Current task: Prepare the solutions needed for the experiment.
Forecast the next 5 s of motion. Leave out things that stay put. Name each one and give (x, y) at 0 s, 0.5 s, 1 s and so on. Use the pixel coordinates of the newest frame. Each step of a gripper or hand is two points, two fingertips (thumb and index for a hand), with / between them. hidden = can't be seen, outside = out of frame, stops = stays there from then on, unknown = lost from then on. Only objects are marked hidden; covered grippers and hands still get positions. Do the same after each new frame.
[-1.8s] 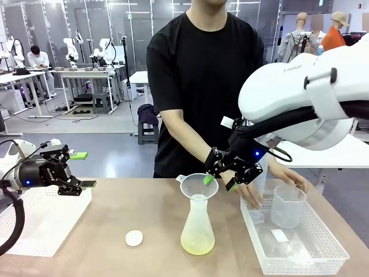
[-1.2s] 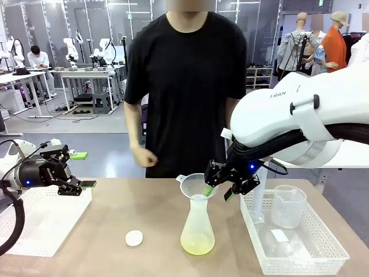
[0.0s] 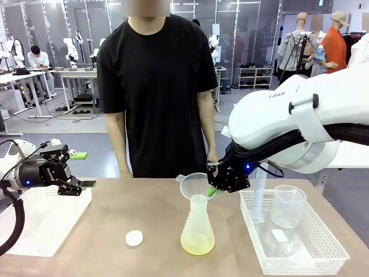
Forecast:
clear plastic funnel: (198, 189) (196, 180) (196, 164) (199, 154) (215, 155) (245, 159) (271, 163) (273, 171) (290, 200) (297, 223) (283, 240)
conical flask with yellow liquid: (198, 229) (197, 227) (198, 228) (198, 229) (198, 229) (198, 229) (198, 229) (198, 228) (191, 220) (165, 187) (167, 178)
hand on the right: (209, 173)/(214, 176) (213, 169)/(217, 175) (210, 174)/(214, 178) (208, 176)/(211, 180) (206, 176)/(210, 179) (205, 176)/(209, 179) (202, 178)/(209, 182) (193, 191)/(212, 202) (184, 196)/(195, 207) (168, 158)/(166, 174) (170, 150)/(163, 164)
robot's right gripper: (211, 194)/(209, 194) (209, 186)/(208, 186) (208, 165)/(207, 164) (213, 159)/(212, 158) (223, 159)/(222, 158) (268, 162)/(267, 161) (287, 165)/(285, 165) (285, 171)/(283, 170) (308, 203)/(307, 202) (317, 221)/(314, 220) (318, 226)/(300, 219)

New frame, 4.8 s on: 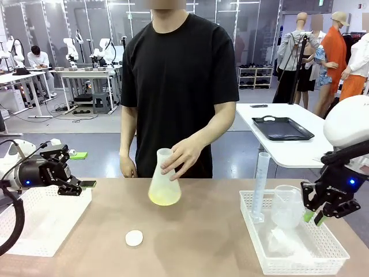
clear plastic funnel: (285, 240) (278, 240) (277, 238) (279, 236) stops
conical flask with yellow liquid: (165, 180) (171, 174) (182, 170) (188, 174) (179, 169) (178, 167) (178, 168) (177, 171) (178, 185) (171, 212) (163, 230)
white screw cap: (134, 238) (134, 238) (134, 238) (180, 137) (178, 139) (178, 141) (178, 142) (177, 145) (177, 158) (169, 184) (162, 202)
hand on the left: (137, 176)/(131, 180) (132, 189)/(122, 194) (144, 245)/(133, 249) (180, 129)/(182, 144) (176, 135)/(175, 145) (173, 132)/(170, 137) (178, 132)/(173, 137) (182, 140)/(179, 150) (176, 154)/(171, 163) (173, 178)/(165, 193) (164, 194)/(153, 206)
hand on the right: (167, 154)/(162, 167) (173, 144)/(164, 160) (186, 142)/(181, 154) (187, 146)/(186, 161) (184, 142)/(177, 155) (183, 141)/(175, 153) (184, 141)/(176, 154) (184, 142)/(177, 157) (187, 151)/(184, 164) (199, 164)/(201, 170) (220, 167)/(224, 171)
robot's right gripper: (316, 224)/(305, 219) (316, 226)/(299, 219) (322, 226)/(297, 217) (322, 226)/(297, 217) (315, 221)/(291, 209) (280, 189)/(267, 168) (267, 173)/(264, 148) (265, 174)/(268, 148) (262, 180)/(265, 154) stops

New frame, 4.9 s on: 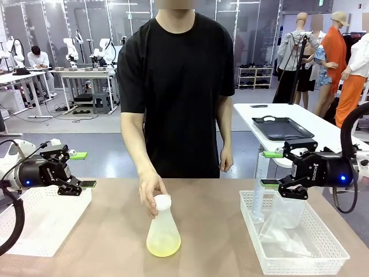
clear plastic funnel: (280, 235) (280, 235) (280, 235) (280, 235) (280, 235) (280, 235) (280, 235) (280, 235) (262, 175) (262, 132) (271, 123)
white perforated basket: (291, 230) (291, 230) (291, 230) (291, 230) (291, 230) (291, 230) (291, 230) (290, 230) (269, 173) (266, 131) (273, 122)
clear graduated cylinder: (260, 188) (260, 188) (260, 188) (260, 188) (260, 188) (260, 188) (260, 188) (259, 187) (255, 143) (251, 111) (261, 105)
clear plastic beaker: (288, 207) (288, 207) (288, 207) (288, 207) (288, 207) (288, 207) (288, 207) (288, 206) (279, 157) (270, 121) (277, 113)
hand on the left: (167, 195)/(156, 208) (154, 188)/(144, 198) (140, 180)/(133, 189) (139, 176)/(134, 184) (170, 176)/(167, 184) (217, 177)/(215, 185) (292, 230)/(298, 241) (303, 252)/(310, 264) (273, 177)/(273, 192) (271, 136)/(270, 145) (282, 124)/(280, 131)
hand on the right: (221, 167)/(225, 171) (215, 166)/(219, 171) (210, 166)/(213, 170) (209, 163)/(211, 167) (216, 158)/(219, 162) (224, 152)/(225, 157) (238, 162)/(239, 168) (250, 184)/(254, 188) (250, 145)/(261, 151) (252, 116)/(260, 115) (260, 109)/(266, 108)
robot's left gripper: (87, 158)/(95, 183) (87, 158)/(95, 183) (108, 150)/(115, 172) (129, 154)/(136, 167) (129, 155)/(136, 168) (133, 153)/(142, 162) (135, 171)/(151, 171) (132, 167)/(148, 168) (137, 171)/(155, 166) (134, 184)/(158, 175) (133, 182)/(157, 172)

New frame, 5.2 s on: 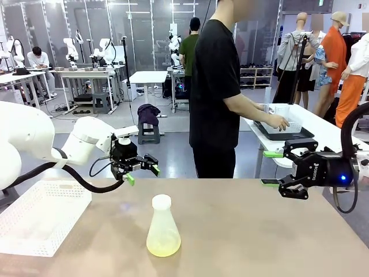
conical flask with yellow liquid: (163, 230) (163, 230) (163, 230) (163, 230) (163, 230) (163, 230) (163, 230) (161, 228) (159, 226) (156, 224) (125, 201)
white screw cap: (161, 202) (161, 202) (161, 202) (161, 202) (161, 202) (161, 202) (161, 202) (160, 200) (159, 198) (158, 195) (122, 171)
hand on the left: (288, 123)/(285, 129) (290, 126)/(287, 134) (290, 127)/(287, 135) (291, 127)/(287, 134) (291, 126)/(288, 134) (291, 126)/(288, 134) (291, 126)/(288, 134) (292, 127)/(289, 133) stops
hand on the right: (264, 109)/(270, 108) (264, 109)/(272, 111) (265, 110)/(273, 113) (265, 110)/(274, 113) (266, 110)/(274, 114) (267, 111)/(274, 114) (266, 111)/(274, 114) outside outside outside outside
robot's left gripper: (135, 183)/(158, 174) (143, 194)/(167, 185) (144, 202)/(169, 192) (150, 210)/(176, 200) (151, 215)/(178, 206) (147, 221)/(176, 213) (148, 225)/(175, 218) (158, 226)/(171, 222) (163, 223)/(169, 222) (163, 216)/(167, 215) (146, 189)/(147, 188)

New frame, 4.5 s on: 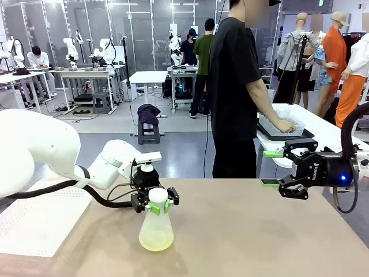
conical flask with yellow liquid: (156, 224) (125, 201) (93, 178) (59, 169) (37, 176) (40, 188) (45, 196) (49, 203) (49, 205) stops
white screw cap: (158, 195) (122, 171) (86, 147) (48, 139) (22, 148) (25, 162) (33, 172) (38, 179) (40, 181) stops
robot's left gripper: (163, 216)/(167, 215) (146, 189)/(147, 188) (104, 163)/(109, 161) (58, 151)/(65, 147) (35, 161)/(41, 157) (40, 174)/(46, 170) (48, 184)/(53, 180) (53, 191)/(58, 187) (48, 195)/(60, 186) (37, 198)/(56, 183) (24, 197)/(46, 180)

